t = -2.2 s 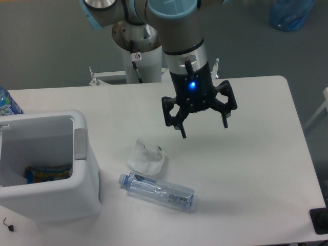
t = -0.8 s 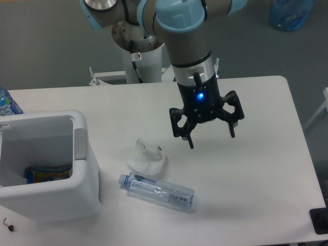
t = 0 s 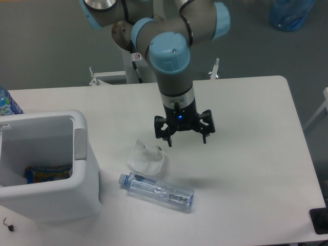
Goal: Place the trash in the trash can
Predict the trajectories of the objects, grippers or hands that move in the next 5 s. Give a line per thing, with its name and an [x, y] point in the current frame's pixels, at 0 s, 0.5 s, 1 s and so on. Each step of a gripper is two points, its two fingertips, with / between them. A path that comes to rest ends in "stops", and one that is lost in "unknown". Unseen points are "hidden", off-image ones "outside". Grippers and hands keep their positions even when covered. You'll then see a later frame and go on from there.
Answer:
crumpled white wrapper: [147, 158] [147, 158] [147, 158] [147, 158] [147, 156] [145, 151] [144, 146] [138, 135] [114, 122] [51, 112] [22, 127]
gripper: [203, 141]/[172, 144] [182, 154]/[153, 152] [175, 159]/[148, 156] [171, 162]/[148, 159] [165, 163]/[157, 163] [164, 162]/[162, 162] [169, 147]/[167, 147] [173, 137]/[170, 137] [164, 126]/[161, 125] [81, 113]/[77, 112] [48, 133]/[43, 132]

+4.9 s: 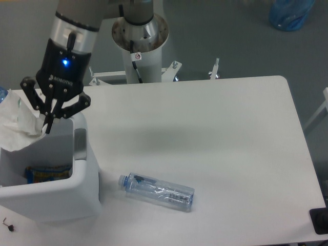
crumpled white wrapper: [18, 123] [53, 163] [63, 181] stops
clear plastic bottle: [158, 192] [158, 192] [158, 192] [158, 192] [158, 192] [158, 192] [158, 192] [158, 192] [159, 189] [161, 184] [162, 179]
gripper: [48, 130]/[43, 129] [57, 147]/[46, 144] [78, 147]/[36, 135] [153, 145]/[116, 147] [195, 147]/[168, 160] [207, 163]/[186, 182] [204, 178]/[185, 197] [195, 185]/[177, 205] [194, 188]/[176, 208] [192, 189]/[175, 209] [188, 192]/[175, 207]

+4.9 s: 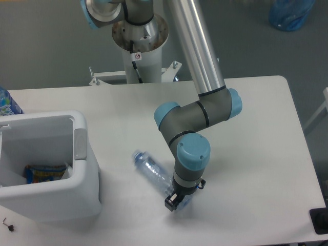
clear plastic bottle: [162, 179] [163, 178] [168, 176] [173, 175] [185, 169] [173, 154] [125, 143] [74, 144] [34, 146] [24, 159] [29, 165]
gripper: [188, 192]/[175, 207] [187, 192]/[175, 205] [187, 192]/[175, 205] [198, 190]/[185, 203] [220, 187]/[203, 200] [207, 164]/[180, 171] [145, 156]/[111, 159] [91, 156]/[55, 155] [49, 164]/[11, 162] [35, 176]/outside [40, 184]/[4, 182]

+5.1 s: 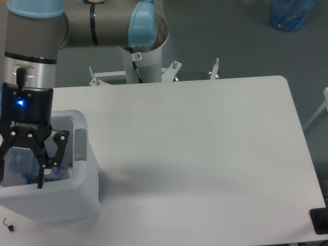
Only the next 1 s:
clear plastic bottle: [30, 166] [29, 177] [29, 180]
gripper: [43, 185]/[1, 181] [71, 184]/[17, 181] [159, 169]/[109, 172]

